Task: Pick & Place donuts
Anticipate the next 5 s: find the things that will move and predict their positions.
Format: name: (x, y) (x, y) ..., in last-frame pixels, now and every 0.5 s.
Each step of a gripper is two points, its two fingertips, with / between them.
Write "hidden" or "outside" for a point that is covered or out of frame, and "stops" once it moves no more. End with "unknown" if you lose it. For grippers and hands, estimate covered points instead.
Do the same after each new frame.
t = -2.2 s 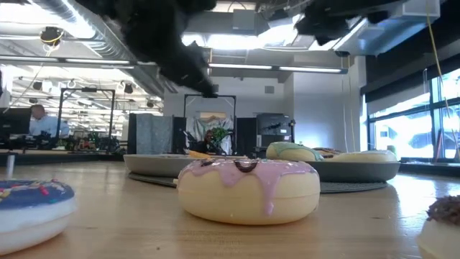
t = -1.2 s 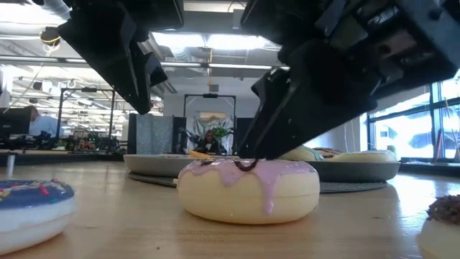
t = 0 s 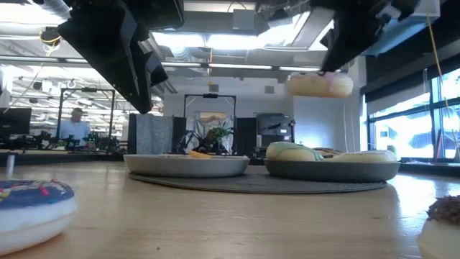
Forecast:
pink-frosted donut: (319, 84) (323, 115) (325, 136) (324, 141) (324, 145) stops
blue sprinkled donut: (29, 217) (29, 217) (29, 217) (29, 217) (29, 217) (29, 217) (29, 217) (29, 217) (29, 217) (29, 216) (52, 184)
robot's left gripper: (147, 111)/(136, 101) (155, 112)/(144, 105) (155, 112)/(145, 105) (155, 112)/(145, 105) (155, 112)/(145, 105) (149, 82)/(134, 65) (154, 29)/(133, 0) (100, 101)/(64, 80) (78, 177)/(32, 170) (73, 203)/(21, 201) (72, 186)/(49, 182)
robot's right gripper: (321, 78)/(321, 78) (325, 125)/(325, 125) (325, 125)/(325, 126) (325, 135)/(325, 135) (325, 131)/(322, 132) (331, 86)/(326, 91) (332, 87)/(329, 91) (334, 96)/(331, 100) stops

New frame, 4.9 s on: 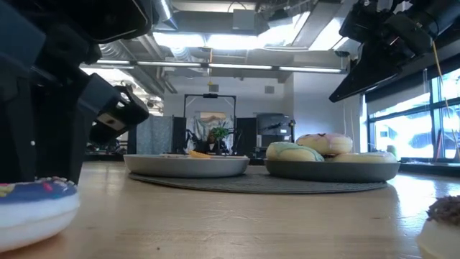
blue sprinkled donut: (32, 214) (133, 63) (179, 126) (196, 152) (197, 153) (199, 152) hidden hidden hidden hidden hidden
robot's left gripper: (70, 199)/(36, 196) (151, 70)/(150, 69) (201, 123)/(201, 123) (196, 147)/(196, 147) (196, 147)/(197, 147) (200, 144)/(202, 144) (198, 145)/(200, 145) (196, 145)/(202, 145) (229, 74)/(232, 69) (278, 51)/(281, 38) (266, 79)/(266, 69)
robot's right gripper: (335, 95)/(331, 99) (336, 97)/(332, 100) (337, 98)/(332, 101) (337, 98)/(332, 101) (337, 98)/(332, 101) (337, 98)/(332, 101) (337, 98)/(332, 101) (337, 98)/(333, 101) (341, 73)/(331, 82) (336, 61)/(325, 71) (380, 28)/(347, 45)

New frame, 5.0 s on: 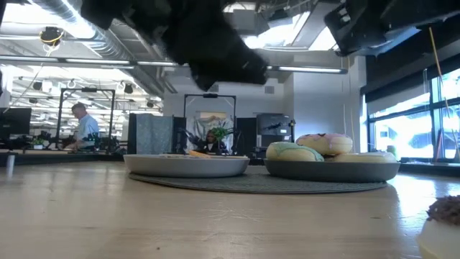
chocolate-topped donut: (444, 230) (444, 230) (445, 230) (426, 221) (323, 189) (243, 163) (248, 168) (256, 173) stops
robot's left gripper: (266, 79)/(266, 69) (228, 72)/(225, 61) (219, 48)/(215, 33) (196, 41)/(187, 21) outside outside outside outside (221, 30)/(217, 21) (257, 130)/(256, 130) (256, 144)/(256, 142)
robot's right gripper: (380, 28)/(347, 45) outside/(373, 88) outside/(396, 170) outside/(396, 210) (299, 152)/(296, 152) (239, 155)/(237, 155) (248, 159)/(243, 158) (276, 124)/(268, 127) (320, 55)/(313, 62) (340, 38)/(331, 47) (339, 47)/(330, 55)

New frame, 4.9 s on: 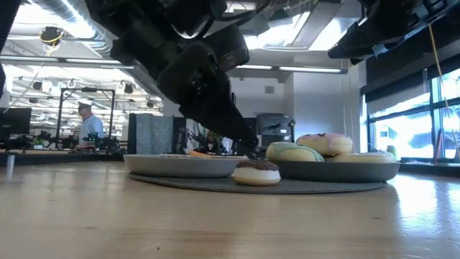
chocolate-topped donut: (256, 173) (256, 173) (256, 173) (256, 173) (256, 173) (251, 170) (229, 159) (206, 148) (192, 142) (192, 146) (191, 149)
robot's left gripper: (255, 145)/(255, 144) (267, 128)/(269, 125) (263, 149)/(265, 149) (263, 148)/(265, 149) (261, 149)/(266, 150) (257, 166)/(261, 169) (260, 163)/(261, 164) (204, 114)/(204, 114) (192, 139)/(192, 139) (192, 148)/(193, 148) (193, 145)/(195, 146)

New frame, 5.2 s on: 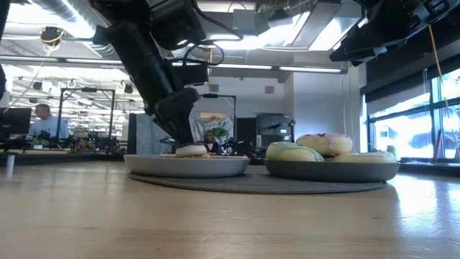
robot's left gripper: (191, 145)/(193, 146) (187, 123)/(190, 124) (201, 49)/(199, 42) (153, 34)/(149, 27) (135, 48)/(131, 42) (132, 47)/(128, 40) (120, 39)/(115, 33) (129, 62)/(129, 58) (129, 70)/(128, 66) (128, 75)/(128, 71) (128, 75)/(128, 71)
robot's right gripper: (340, 50)/(331, 58) (341, 50)/(331, 58) (376, 27)/(360, 40) (384, 24)/(373, 36) (383, 42)/(374, 51) (375, 50)/(367, 58) (379, 47)/(371, 55) (373, 45)/(366, 53) (362, 58)/(357, 65) (360, 62)/(356, 66) (360, 62)/(356, 66)

